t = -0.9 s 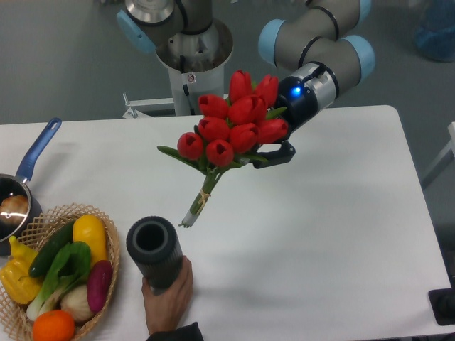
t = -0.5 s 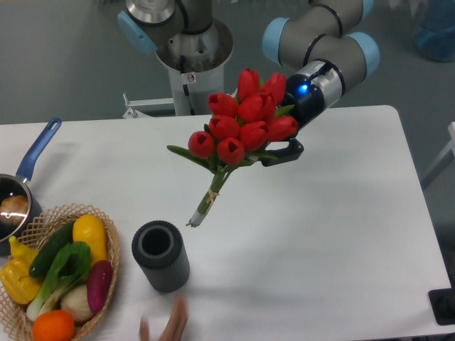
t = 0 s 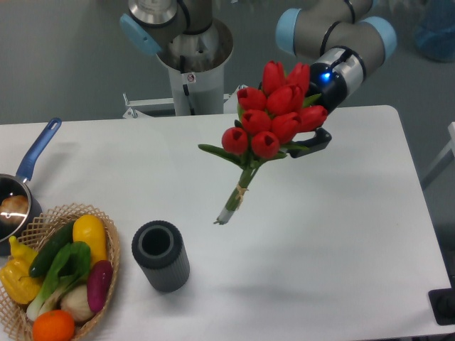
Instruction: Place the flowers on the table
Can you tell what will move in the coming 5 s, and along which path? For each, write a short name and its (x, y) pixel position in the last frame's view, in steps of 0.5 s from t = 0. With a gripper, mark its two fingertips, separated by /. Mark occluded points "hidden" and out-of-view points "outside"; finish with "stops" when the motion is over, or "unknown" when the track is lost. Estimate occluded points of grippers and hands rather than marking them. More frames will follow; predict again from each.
red tulip bouquet: (268, 129) (280, 141) (295, 164) (299, 188) (291, 205) (284, 210) (285, 211) (283, 215) (284, 222) (304, 236) (306, 239)
gripper: (263, 158)/(245, 143) (278, 171)/(259, 158) (302, 183)/(283, 174) (318, 193)/(300, 187) (304, 206)/(290, 198) (295, 210)/(282, 202) (299, 207)/(287, 199) (296, 212)/(283, 203) (299, 214)/(282, 202) (309, 216)/(284, 200) (319, 215)/(285, 196)

